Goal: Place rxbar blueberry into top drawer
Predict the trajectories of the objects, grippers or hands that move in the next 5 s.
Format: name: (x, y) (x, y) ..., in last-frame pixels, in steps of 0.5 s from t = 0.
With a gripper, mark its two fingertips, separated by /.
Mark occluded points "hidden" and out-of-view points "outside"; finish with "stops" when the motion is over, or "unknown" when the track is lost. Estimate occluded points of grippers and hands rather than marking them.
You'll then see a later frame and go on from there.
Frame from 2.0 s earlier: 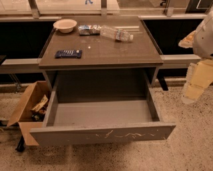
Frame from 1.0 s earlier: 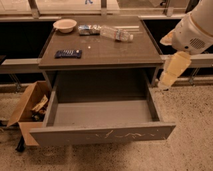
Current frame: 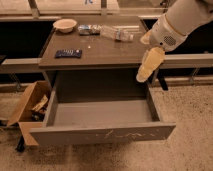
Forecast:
robot gripper: (140, 79)/(141, 40) (118, 64)/(123, 28) (103, 57)/(111, 24) (95, 55)/(104, 23) (91, 55)/(102, 26) (85, 56)/(98, 30) (78, 57)/(93, 36) (71, 58)/(86, 38) (66, 60)/(80, 40) (63, 60)/(76, 42) (65, 56)/(73, 44)

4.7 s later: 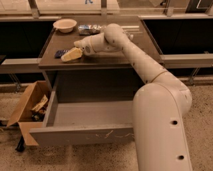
dark blue rxbar snack bar: (69, 54) (70, 53) (69, 52) (70, 50) (77, 51) (83, 56) (83, 64) (85, 71) (93, 87) (100, 97) (104, 104)
robot gripper: (63, 59)/(75, 43) (66, 54)/(73, 45) (66, 52)/(71, 45) (67, 50)/(71, 44) (74, 52)/(78, 44) (79, 57)/(84, 49) (79, 64)/(84, 56) (81, 73)/(86, 64) (90, 89)/(94, 79) (97, 98)/(101, 90) (100, 105)/(104, 97)

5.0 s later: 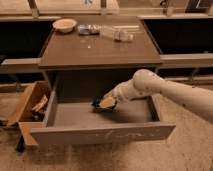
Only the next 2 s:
robot gripper: (100, 105)/(104, 97) (102, 104)/(106, 97) (102, 107)/(110, 93) (100, 109)/(113, 87) (101, 107)/(116, 80)

